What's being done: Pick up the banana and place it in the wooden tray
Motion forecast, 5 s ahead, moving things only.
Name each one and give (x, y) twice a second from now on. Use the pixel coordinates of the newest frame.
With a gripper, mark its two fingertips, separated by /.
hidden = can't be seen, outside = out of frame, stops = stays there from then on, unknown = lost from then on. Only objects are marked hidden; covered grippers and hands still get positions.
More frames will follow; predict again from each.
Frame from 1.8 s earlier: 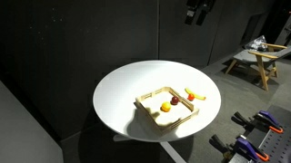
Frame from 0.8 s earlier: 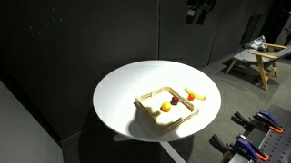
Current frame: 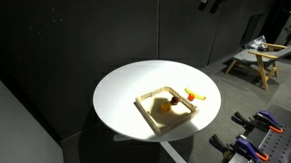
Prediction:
gripper: (213, 14)/(202, 12) (224, 16)/(214, 15) (224, 25)/(215, 24) (219, 35)/(210, 36) (214, 46)/(205, 47) (208, 53)/(199, 56) (205, 61)/(196, 64) (206, 68)/(196, 71) (207, 74)/(196, 75) (207, 74)/(196, 76) (208, 77)/(196, 78)

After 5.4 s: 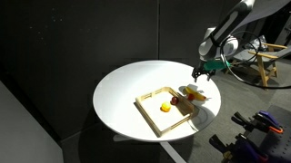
yellow banana: (195, 95) (195, 95) (195, 95) (195, 95) (195, 95) (196, 94) (198, 93) (200, 87) (198, 84) (193, 87) (188, 92)
gripper: (208, 81)/(196, 82) (205, 83)/(193, 85) (201, 85)/(190, 88) (198, 86)/(188, 89) (197, 87)/(188, 90) (198, 88)/(188, 92) (197, 90)/(193, 92) (200, 85)/(195, 86) (196, 81)/(192, 83) (189, 84)/(185, 86) (184, 89)/(180, 92)

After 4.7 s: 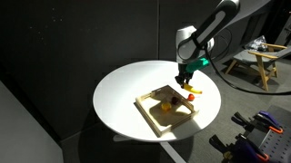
yellow banana: (191, 89) (186, 93) (182, 97) (179, 98) (178, 98) (178, 98) (176, 99) (173, 100) (169, 104) (164, 110) (159, 115)
gripper: (187, 86)/(183, 88) (182, 91)/(178, 93) (178, 93)/(174, 96) (175, 94)/(170, 97) (175, 94)/(170, 97) (175, 94)/(170, 97) (174, 95)/(169, 98) (170, 96)/(166, 98) (167, 100)/(162, 103) (165, 102)/(160, 105) (166, 100)/(158, 106)

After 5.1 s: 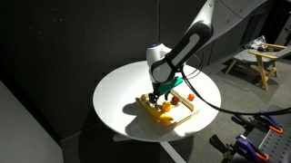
gripper: (167, 100)/(157, 106) (168, 97)/(157, 104) (170, 91)/(159, 98) (172, 86)/(160, 92) (174, 80)/(162, 86) (184, 73)/(170, 79) (194, 67)/(181, 73) (199, 63)/(188, 69) (201, 60)/(191, 67) (204, 56)/(193, 62) (205, 57)/(194, 63)

